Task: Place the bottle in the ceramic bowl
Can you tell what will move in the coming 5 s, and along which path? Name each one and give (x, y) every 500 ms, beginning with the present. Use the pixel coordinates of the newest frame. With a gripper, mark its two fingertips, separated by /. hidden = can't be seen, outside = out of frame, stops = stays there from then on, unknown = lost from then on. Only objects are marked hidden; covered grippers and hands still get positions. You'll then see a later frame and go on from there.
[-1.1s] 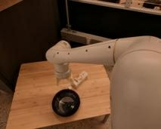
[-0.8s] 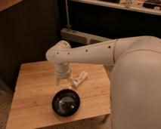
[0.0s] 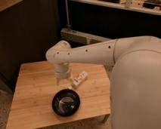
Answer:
small white bottle: (79, 80) (79, 80) (79, 80) (79, 80) (79, 80) (79, 80) (78, 80) (77, 80) (75, 80) (70, 79) (66, 78)
robot's right gripper: (57, 84)/(73, 82) (57, 84)/(73, 82) (57, 84)/(73, 82) (61, 80)/(76, 81) (75, 72)/(88, 76) (78, 72)/(90, 77) (75, 73)/(87, 77) (73, 77)/(85, 80) (73, 78)/(76, 79) (71, 75)/(72, 75) (68, 73)/(70, 73)

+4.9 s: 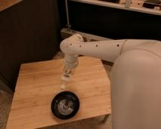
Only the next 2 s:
small white bottle: (66, 76) (63, 84) (64, 98) (65, 104) (65, 104)
robot's right gripper: (69, 72)/(71, 72) (62, 78)/(70, 79) (56, 92)/(73, 92) (56, 99)/(74, 98) (56, 100)/(74, 99)

